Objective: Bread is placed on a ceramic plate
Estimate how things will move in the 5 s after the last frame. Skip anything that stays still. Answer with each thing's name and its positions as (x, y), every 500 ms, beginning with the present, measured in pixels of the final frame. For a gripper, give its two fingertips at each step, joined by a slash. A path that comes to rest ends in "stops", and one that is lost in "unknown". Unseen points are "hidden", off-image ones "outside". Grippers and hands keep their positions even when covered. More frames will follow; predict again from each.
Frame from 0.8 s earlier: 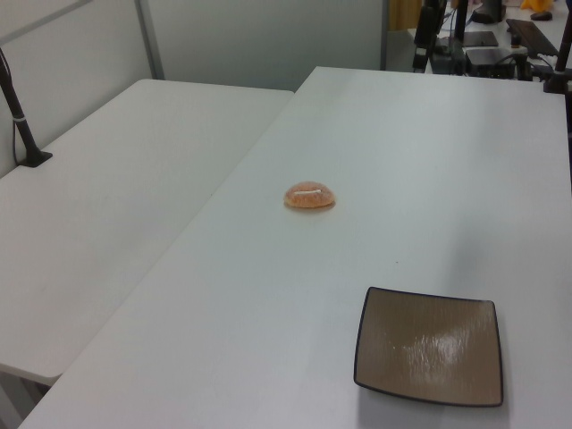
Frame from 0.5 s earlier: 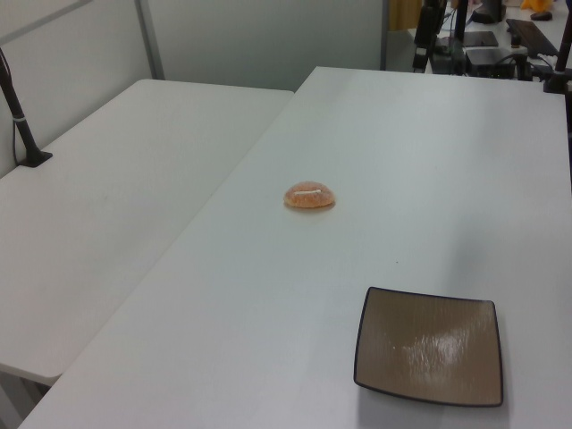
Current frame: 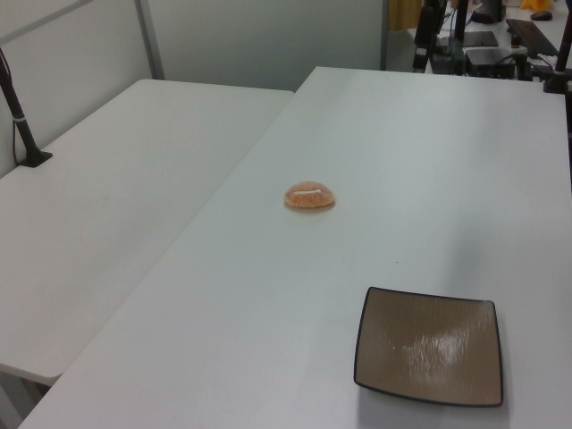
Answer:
gripper: (427, 56)/(419, 68) (426, 57)/(426, 71) (427, 67)/(427, 80) (401, 74)/(398, 88) (351, 91)/(346, 107) (329, 124)/(323, 142) (320, 156)/(315, 176) (317, 174)/(312, 196) (317, 183)/(314, 206) (317, 192)/(316, 212) (314, 199)/(313, 205)

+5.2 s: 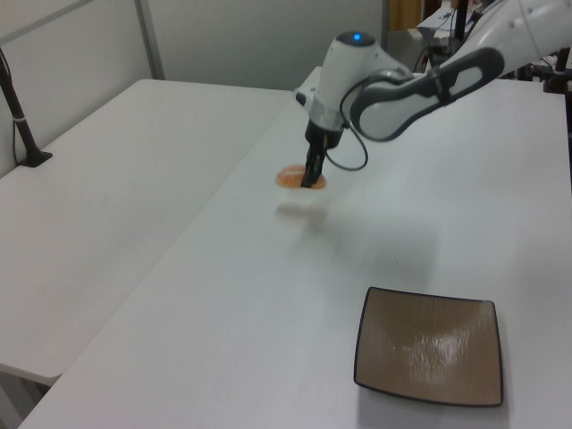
orange oval bread: (301, 177) (334, 128) (395, 101) (443, 128) (457, 172) (443, 260) (435, 329) (429, 350) (428, 354) stops
gripper: (308, 182)/(307, 188) (339, 132)/(339, 138) (402, 105)/(403, 110) (450, 130)/(453, 134) (466, 174)/(471, 181) (453, 263)/(457, 274) (444, 332)/(448, 346) (438, 343)/(442, 372) (428, 316)/(432, 358) (427, 197)/(421, 227) (455, 91)/(435, 108)

